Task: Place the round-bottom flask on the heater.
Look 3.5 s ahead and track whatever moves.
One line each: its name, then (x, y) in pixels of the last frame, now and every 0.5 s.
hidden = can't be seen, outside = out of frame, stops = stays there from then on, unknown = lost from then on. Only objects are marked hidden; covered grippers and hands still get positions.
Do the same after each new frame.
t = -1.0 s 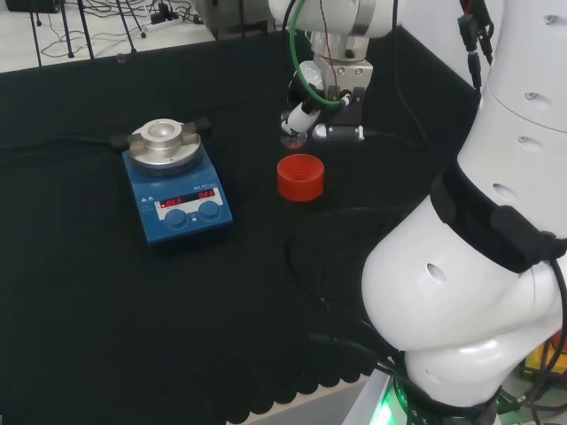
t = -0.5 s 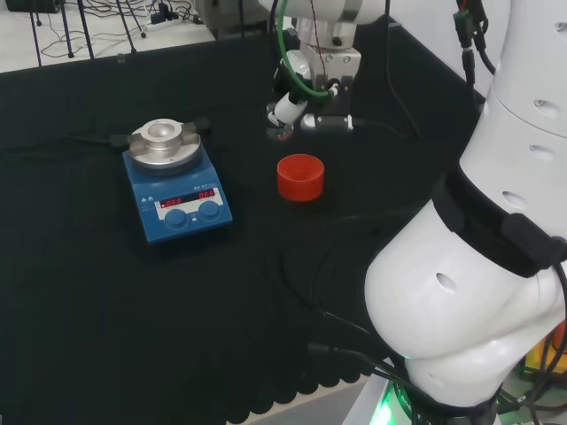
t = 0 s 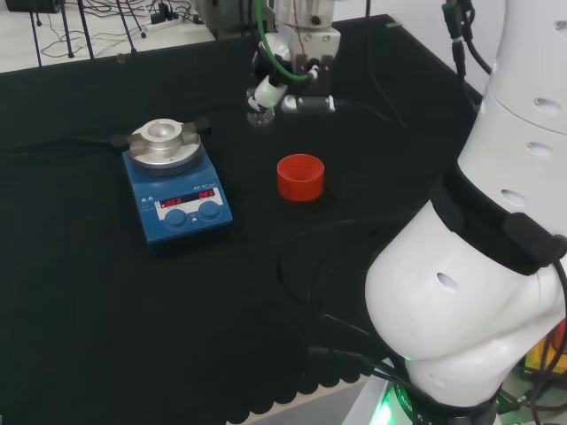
round-bottom glass flask: (259, 112) (215, 90) (181, 104) (166, 113) (159, 115) (157, 119) (160, 123) (160, 126)
robot's hand: (252, 99) (207, 76) (168, 90) (154, 98) (146, 100) (143, 103) (148, 109) (148, 109)

